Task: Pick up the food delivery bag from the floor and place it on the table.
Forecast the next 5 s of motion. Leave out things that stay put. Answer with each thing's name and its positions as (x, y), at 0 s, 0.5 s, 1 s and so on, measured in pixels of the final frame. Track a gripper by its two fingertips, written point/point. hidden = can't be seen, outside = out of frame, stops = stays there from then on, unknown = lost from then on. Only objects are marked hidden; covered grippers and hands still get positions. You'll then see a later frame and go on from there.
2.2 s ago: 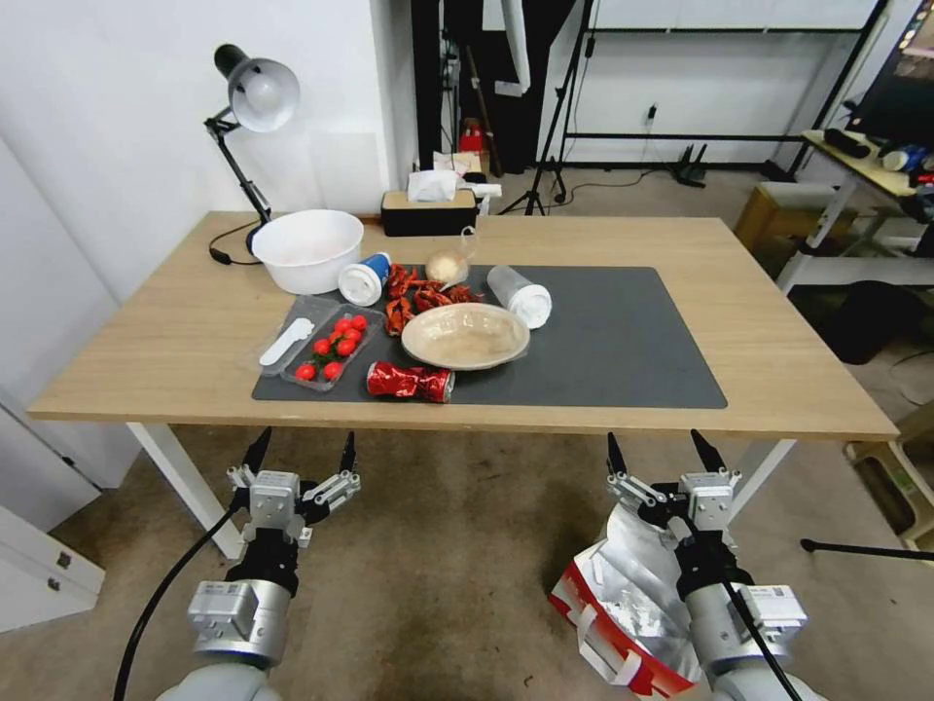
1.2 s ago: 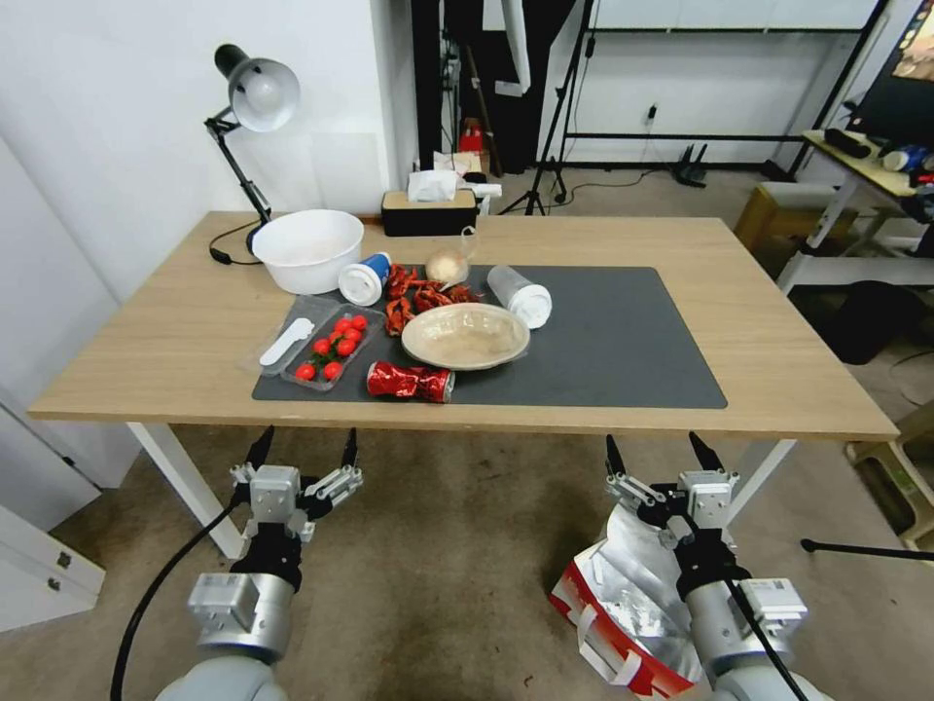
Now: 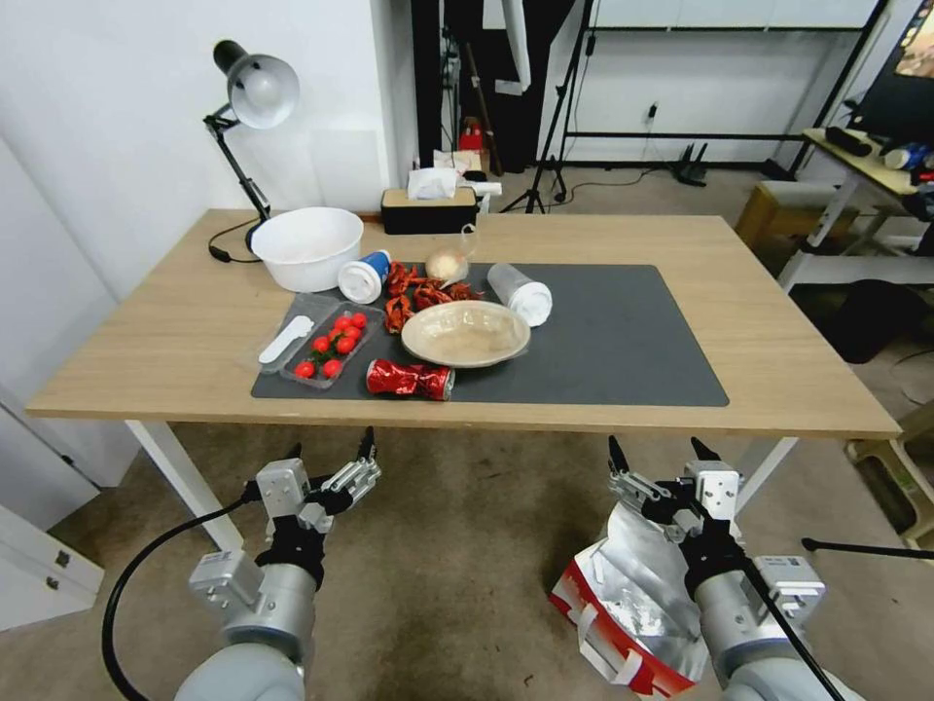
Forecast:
red and white food delivery bag: (642, 603) (645, 602) (648, 601) (651, 599) (655, 597) (658, 593) (662, 589) (666, 585) (670, 581) (674, 578) (678, 574)

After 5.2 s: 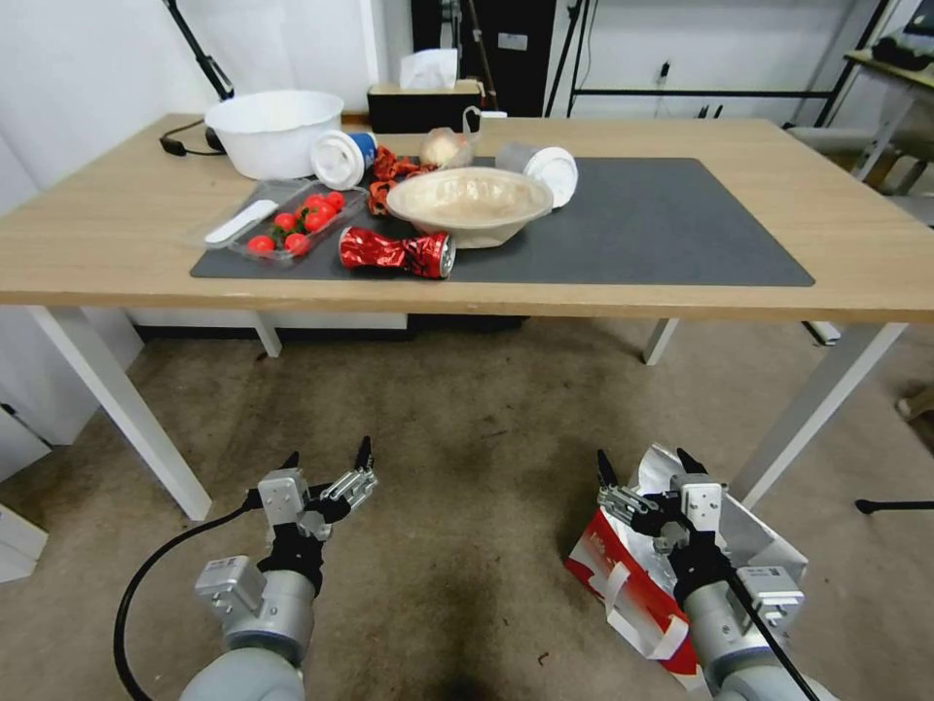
red and white food delivery bag: (680, 573) (684, 568) (688, 563) (693, 558) (699, 553) (705, 548) (712, 542) stops
robot's left gripper: (301, 453)/(369, 437) (301, 453)/(369, 438) (300, 453)/(368, 437) (300, 454)/(368, 438) (297, 454)/(366, 438) (297, 456)/(366, 440) (294, 456)/(364, 439) (288, 451)/(358, 436) (300, 448)/(373, 449) (301, 452)/(375, 456) (302, 458)/(376, 462)
robot's right gripper: (678, 451)/(601, 452) (678, 451)/(601, 452) (677, 452)/(600, 453) (676, 452)/(599, 454) (677, 452)/(600, 454) (676, 454)/(600, 456) (674, 455)/(598, 458) (672, 455)/(596, 459) (719, 411)/(651, 434) (800, 422)/(747, 457) (827, 435)/(784, 475)

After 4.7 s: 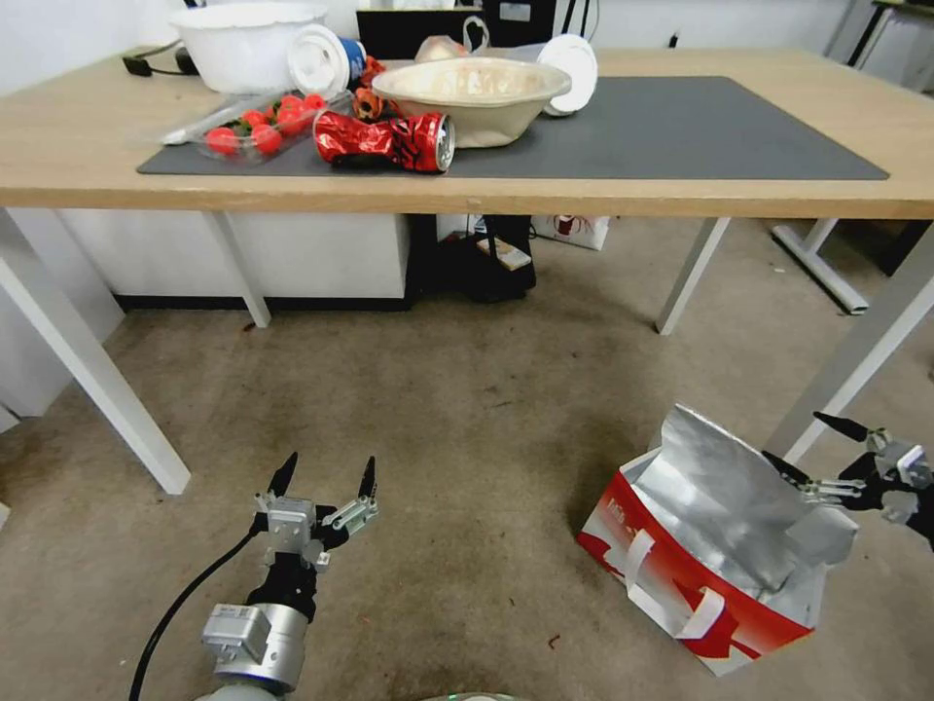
red and white food delivery bag: (712, 542) (712, 542) (712, 542) (712, 542) (712, 542) (712, 543) (722, 549) (756, 584) (761, 592) (744, 597) (739, 598)
robot's left gripper: (300, 455)/(374, 458) (305, 462)/(378, 466) (298, 463)/(371, 465) (295, 463)/(367, 464) (290, 464)/(363, 463) (287, 462)/(360, 461) (284, 462)/(358, 460) (282, 461)/(356, 457) (277, 454)/(351, 448) (269, 451)/(344, 443) (266, 451)/(341, 443)
robot's right gripper: (819, 415)/(769, 453) (825, 454)/(784, 493) (794, 455)/(760, 494) (774, 463)/(744, 502) (753, 472)/(729, 504) (750, 489)/(742, 500) (751, 497)/(750, 497) (766, 516)/(766, 516) (765, 505)/(765, 505) (739, 517)/(739, 517) (731, 522)/(731, 522)

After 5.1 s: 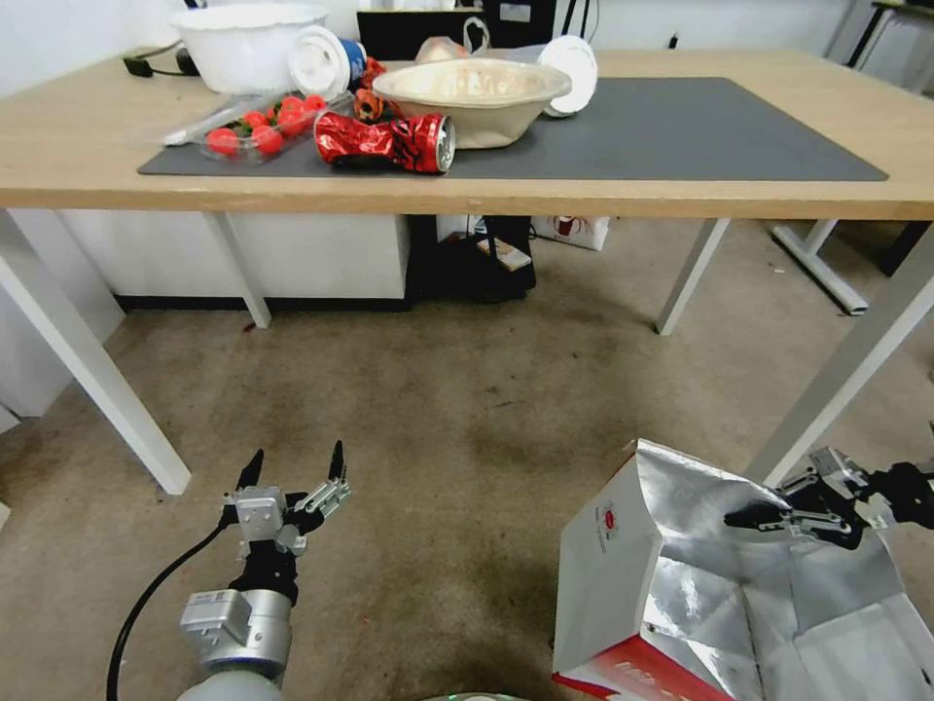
robot's right gripper: (730, 521)/(730, 521) (729, 525)/(729, 526) (724, 534)/(724, 534) (720, 540)/(720, 540) (721, 539)/(721, 539) (720, 539)/(720, 540) (720, 540)/(720, 540) (720, 538)/(720, 538) (716, 536)/(716, 536) stops

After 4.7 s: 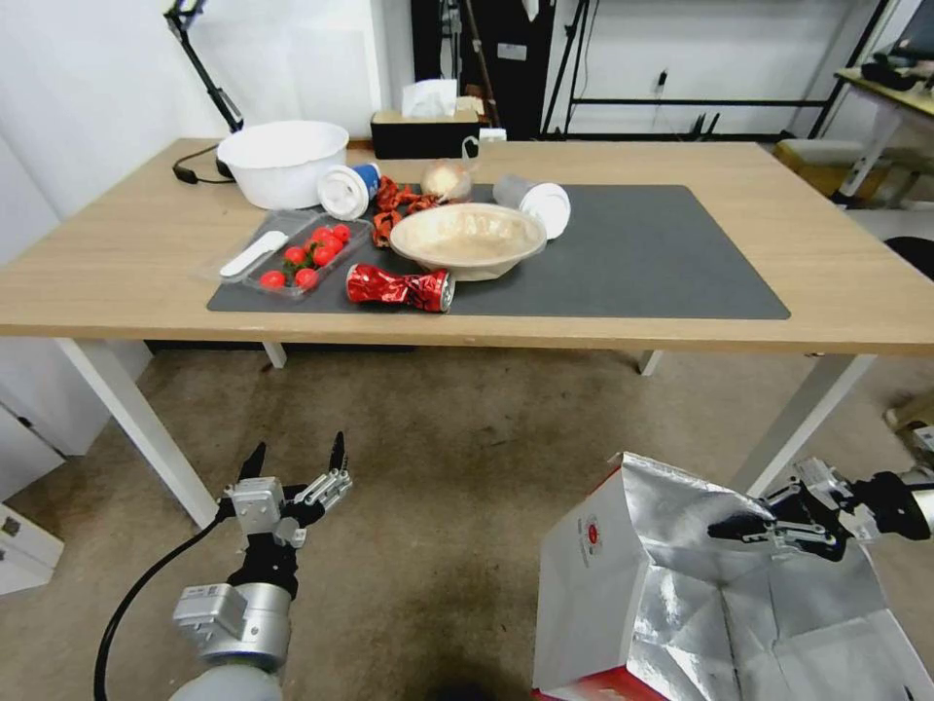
red and white food delivery bag: (722, 606) (721, 605) (721, 603) (721, 602) (721, 602) (721, 602) (721, 602) (722, 602) (720, 603) (718, 596) (720, 557)
robot's right gripper: (714, 532)/(714, 533) (713, 530)/(713, 531) (712, 530)/(712, 531) (713, 528)/(713, 528) (712, 526)/(712, 527) (713, 528)/(713, 528) (713, 528)/(713, 528) (715, 530)/(715, 530) (711, 531)/(711, 531) (712, 531)/(712, 531) (729, 498)/(729, 498)

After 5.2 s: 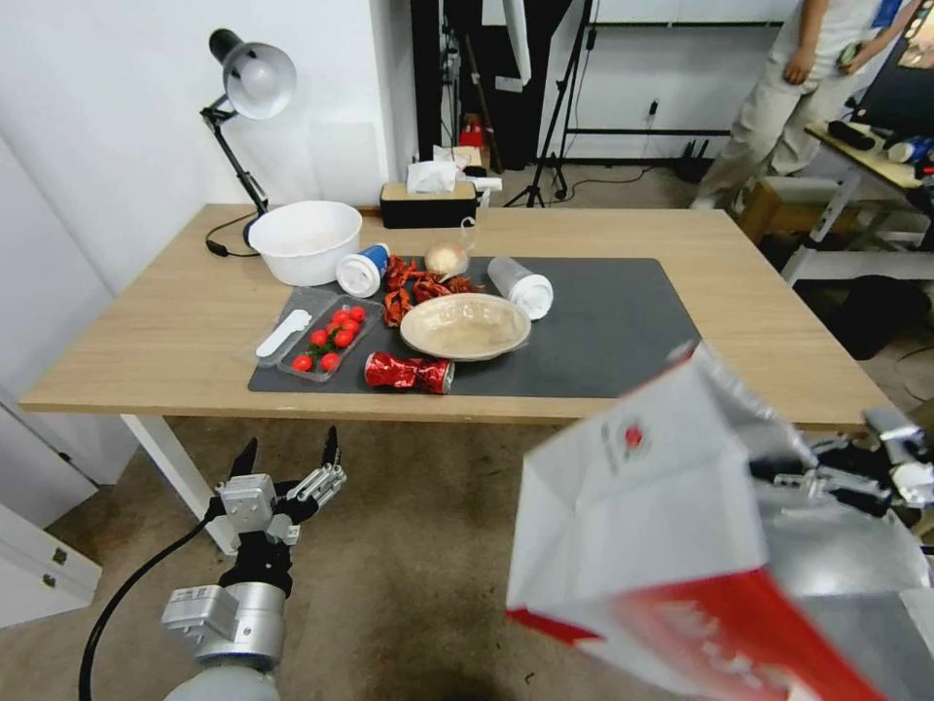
red and white food delivery bag: (722, 540) (730, 424) (705, 339) (691, 274) (702, 236) (728, 216) (733, 219) (725, 239) (720, 247) (711, 250) (696, 256)
robot's right gripper: (736, 484)/(736, 484) (758, 360)/(758, 360) (749, 289)/(749, 289) (753, 236)/(753, 236) (785, 203)/(784, 203) (803, 210)/(803, 210) (800, 230)/(799, 230) (788, 243)/(788, 243) (789, 249)/(789, 249) (787, 245)/(780, 241) (804, 217)/(761, 207)

